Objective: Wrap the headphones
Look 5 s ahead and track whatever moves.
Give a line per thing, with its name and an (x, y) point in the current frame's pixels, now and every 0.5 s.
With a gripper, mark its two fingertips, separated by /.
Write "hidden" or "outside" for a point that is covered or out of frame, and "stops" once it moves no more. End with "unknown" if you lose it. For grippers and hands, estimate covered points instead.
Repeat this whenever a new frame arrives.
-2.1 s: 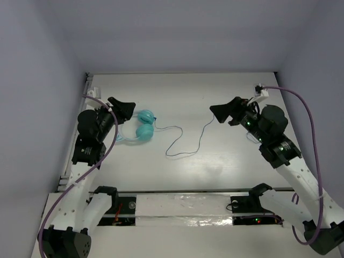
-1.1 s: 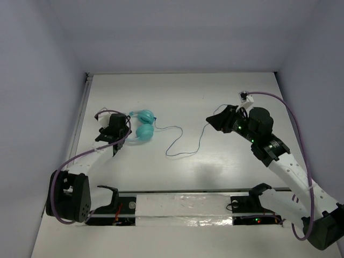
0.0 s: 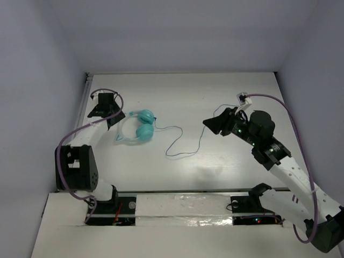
teal cat-ear headphones: (138, 127) (138, 127) (138, 127) (141, 121) (146, 96) (150, 76) (151, 73) (151, 64) (150, 59) (151, 59) (150, 64)
thin blue audio cable: (204, 131) (204, 131) (204, 131) (204, 130) (208, 121) (210, 114) (210, 113) (209, 110) (209, 109) (209, 109) (210, 113)
robot's left gripper: (112, 122)/(121, 117) (115, 129)/(125, 126) (115, 131)/(123, 129) (122, 127)/(124, 126) (123, 77)/(126, 77) (128, 74)/(131, 74) (129, 75)/(131, 74) (128, 61)/(131, 60) (129, 60)/(131, 60) (129, 59)/(132, 58) (132, 73)/(134, 72)
robot's right gripper: (203, 121)/(207, 121) (203, 124)/(207, 123) (202, 124)/(206, 123) (205, 122)/(206, 122) (195, 121)/(200, 120) (181, 120)/(190, 117) (178, 114)/(187, 109) (176, 110)/(185, 105) (171, 112)/(177, 108) (167, 117)/(169, 115) (166, 125)/(166, 125)

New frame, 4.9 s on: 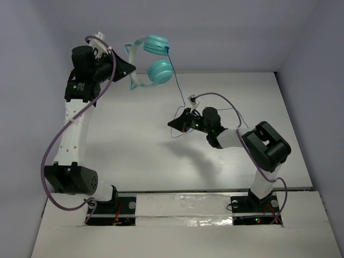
teal cat-ear headphones: (152, 61) (147, 74) (139, 71) (135, 71) (153, 85) (170, 115) (175, 125) (176, 132) (175, 135) (181, 139) (180, 127)
thin blue audio cable: (210, 112) (210, 115) (207, 117) (200, 124) (204, 131) (209, 131) (210, 133) (209, 135) (208, 135) (208, 135) (205, 132)
robot's left gripper: (133, 67)/(135, 66) (131, 86)/(133, 84) (126, 84)/(127, 82) (125, 87)/(126, 85) (133, 96)/(135, 94) (148, 116)/(151, 116) (163, 127)/(165, 127) (154, 123)/(157, 123) (156, 128)/(158, 129) (164, 129)/(166, 130) (162, 117)/(164, 118)
robot's right gripper: (167, 124)/(167, 124) (177, 134)/(177, 134) (189, 137)/(189, 137) (165, 152)/(165, 152) (154, 161)/(154, 161) (167, 137)/(167, 137) (181, 122)/(181, 122) (193, 123)/(193, 123) (199, 121)/(199, 121) (199, 115)/(199, 115) (202, 118)/(205, 117)

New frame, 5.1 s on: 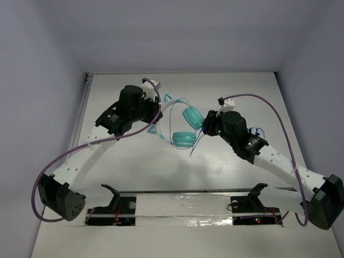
teal cat-ear headphones: (179, 124) (177, 112) (179, 108) (180, 97) (179, 96) (177, 87) (172, 81) (162, 74) (157, 84) (166, 111) (170, 131)
thin blue audio cable: (204, 131) (203, 126) (203, 123) (202, 117) (200, 114) (198, 110) (195, 112) (189, 119) (187, 123) (193, 131) (193, 138)
robot's left gripper: (160, 114)/(162, 115) (156, 105)/(158, 105) (156, 103)/(159, 103) (157, 94)/(160, 94) (156, 92)/(159, 92) (153, 76)/(156, 76) (148, 77)/(151, 77) (138, 75)/(141, 75) (132, 83)/(134, 83) (145, 106)/(148, 106) (150, 125)/(152, 126)
robot's right gripper: (200, 121)/(205, 121) (189, 127)/(193, 126) (197, 129)/(199, 127) (181, 129)/(186, 127) (170, 124)/(176, 121) (171, 125)/(175, 123) (174, 134)/(174, 134) (164, 151)/(164, 151) (167, 154)/(167, 154) (171, 133)/(171, 133) (180, 119)/(180, 119)

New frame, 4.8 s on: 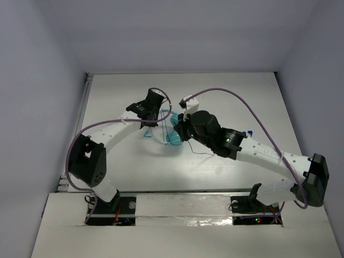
teal cat-ear headphones: (168, 128) (174, 135) (176, 139) (178, 140) (177, 132) (181, 118) (180, 95) (177, 85) (176, 80) stops
thin blue audio cable: (192, 138) (193, 139) (194, 141) (195, 140) (194, 135) (194, 125) (191, 106) (189, 99) (188, 96) stops
robot's left gripper: (148, 122)/(151, 123) (155, 129)/(157, 129) (156, 131)/(158, 132) (162, 130)/(164, 131) (159, 124)/(162, 125) (166, 110)/(168, 111) (161, 92)/(163, 92) (158, 81)/(161, 82) (155, 76)/(157, 76) stops
robot's right gripper: (174, 126)/(174, 126) (185, 115)/(185, 115) (190, 113)/(190, 113) (192, 110)/(192, 110) (199, 111)/(200, 111) (190, 118)/(194, 118) (189, 122)/(193, 122) (201, 119)/(204, 119) (198, 126)/(206, 126) (195, 128)/(204, 128) (196, 123)/(202, 123)

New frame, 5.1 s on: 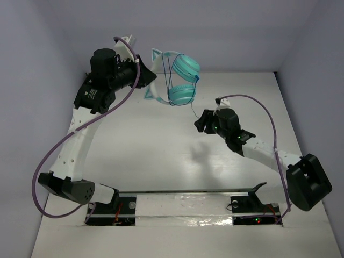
teal cat-ear headphones: (175, 78) (174, 77) (174, 77) (174, 77) (174, 77) (174, 77) (171, 65) (167, 70) (175, 104) (179, 130) (181, 145)
thin blue audio cable: (187, 94) (187, 92) (187, 92) (187, 92) (187, 92) (187, 92) (181, 84) (175, 91) (182, 117) (186, 136) (189, 147)
robot's left gripper: (153, 75)/(156, 75) (153, 73)/(155, 74) (152, 73)/(155, 73) (152, 73)/(155, 73) (152, 73)/(155, 73) (152, 73)/(155, 73) (146, 65)/(149, 65) (144, 73)/(147, 73) (152, 107)/(155, 106) (162, 132)/(164, 132) (161, 139)/(163, 139)
robot's right gripper: (195, 122)/(204, 122) (191, 125)/(200, 124) (193, 122)/(199, 121) (195, 123)/(202, 123) (194, 120)/(201, 119) (192, 120)/(192, 120) (186, 135)/(186, 135) (174, 151)/(174, 151) (174, 152)/(174, 152) (185, 134)/(185, 134) (197, 128)/(197, 128)

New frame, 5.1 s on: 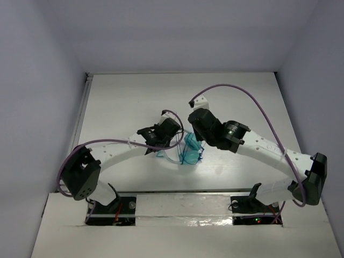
teal cat-ear headphones: (182, 147) (184, 151) (189, 143) (189, 120) (189, 111) (188, 105) (186, 106) (185, 106) (185, 105) (185, 101) (188, 99)
thin blue audio cable: (190, 148) (191, 150) (194, 144) (194, 122) (194, 113) (193, 107) (191, 108) (190, 108) (190, 107) (190, 104) (193, 102)
robot's left gripper: (161, 140)/(164, 141) (165, 141)/(168, 142) (172, 130)/(174, 131) (172, 107)/(174, 109) (169, 99)/(172, 100) (167, 95)/(170, 96) (165, 97)/(168, 98) (165, 96)/(168, 97) (165, 97)/(167, 98) (164, 91)/(167, 92) (167, 88)/(169, 88)
robot's right gripper: (199, 128)/(199, 128) (203, 120)/(203, 120) (206, 118)/(206, 118) (196, 116)/(202, 116) (199, 118)/(199, 118) (190, 128)/(195, 126) (189, 122)/(193, 121) (185, 125)/(190, 123) (182, 120)/(187, 118) (182, 123)/(186, 121) (183, 124)/(185, 124)

